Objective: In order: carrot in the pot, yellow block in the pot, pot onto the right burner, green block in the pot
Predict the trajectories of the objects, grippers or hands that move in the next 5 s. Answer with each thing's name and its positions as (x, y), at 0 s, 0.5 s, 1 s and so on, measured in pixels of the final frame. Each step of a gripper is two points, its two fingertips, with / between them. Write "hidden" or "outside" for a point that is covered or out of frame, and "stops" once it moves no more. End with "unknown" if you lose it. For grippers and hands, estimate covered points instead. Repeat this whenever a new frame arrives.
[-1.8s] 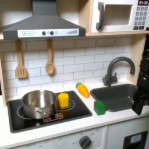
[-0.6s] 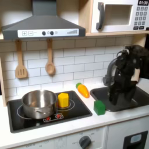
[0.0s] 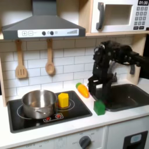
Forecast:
orange toy carrot: (83, 90) (83, 90) (83, 90) (83, 90) (83, 90) (82, 90) (81, 90) (80, 91) stops
gripper: (92, 93)/(103, 90) (87, 89)/(97, 86) (84, 89)/(94, 86) (78, 90)/(88, 87) (76, 89)/(86, 87) (76, 91)/(85, 88) (75, 93)/(84, 91) (74, 94)/(83, 92) (72, 93)/(81, 91) (72, 93)/(80, 91) (74, 93)/(80, 91)

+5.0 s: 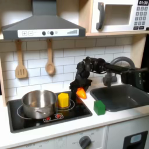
orange toy carrot: (80, 91) (83, 82) (83, 78) (71, 78) (60, 82) (49, 91) (42, 96) (41, 102) (40, 104) (39, 106) (38, 106)
gripper: (74, 93)/(80, 91) (77, 83)/(84, 82) (74, 80)/(81, 77) (65, 78)/(72, 74) (52, 85)/(59, 80) (41, 95)/(48, 89) (34, 101)/(41, 96) (34, 105)/(41, 100) (34, 108)/(41, 103) (34, 106)/(44, 100) (39, 87)/(49, 82)

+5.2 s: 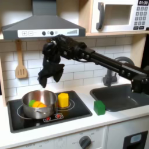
gripper: (43, 84)/(54, 79) (62, 91)/(72, 85) (71, 96)/(79, 91) (72, 98)/(78, 91) (73, 100)/(76, 93) (70, 102)/(73, 96) (67, 103)/(71, 96) (65, 104)/(68, 97) (63, 105)/(67, 98) (62, 105)/(65, 98) (61, 104)/(64, 98)

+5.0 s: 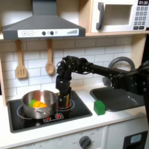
orange toy carrot: (38, 105) (38, 105) (38, 105) (38, 105) (38, 105) (38, 105) (38, 105) (38, 105) (38, 105) (37, 106) (36, 107)
yellow block: (64, 100) (64, 100) (66, 98) (69, 95) (73, 92) (65, 87) (55, 88) (51, 91) (48, 95) (47, 96) (48, 102)
gripper: (61, 104)/(64, 98) (61, 104)/(64, 98) (61, 104)/(63, 98) (65, 100)/(68, 95) (68, 96)/(72, 91) (60, 90)/(64, 84) (50, 92)/(55, 86) (46, 96)/(50, 89) (44, 100)/(48, 94) (42, 101)/(46, 95) (42, 102)/(47, 95)

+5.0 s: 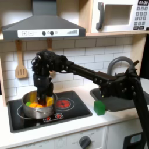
steel pot: (40, 104) (40, 104) (40, 104) (40, 104) (40, 104) (41, 104) (43, 103) (43, 103) (43, 104) (42, 105) (42, 105)
gripper: (42, 102)/(47, 95) (42, 102)/(47, 95) (43, 94)/(49, 86) (44, 88)/(53, 82) (51, 96)/(61, 91) (56, 101)/(66, 97) (56, 103)/(67, 99) (56, 104)/(65, 101) (59, 103)/(61, 102) (59, 102)/(60, 102) (57, 100)/(58, 100)

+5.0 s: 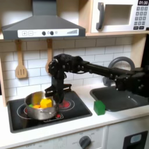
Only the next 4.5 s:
orange toy carrot: (37, 108) (40, 105) (46, 103) (53, 100) (56, 100) (60, 100) stops
yellow block: (46, 104) (48, 101) (54, 99) (60, 98) (64, 97) (68, 97) (68, 97) (67, 96) stops
steel pot: (42, 105) (45, 102) (51, 100) (57, 98) (61, 98) (65, 98) (66, 98) stops
gripper: (57, 100)/(58, 100) (60, 98)/(60, 98) (68, 97)/(68, 97) (72, 96)/(73, 96) (77, 96)/(77, 96) (79, 96)/(79, 96) (78, 98)/(83, 96) (74, 98)/(85, 95) (73, 92)/(84, 89) (76, 86)/(87, 83)

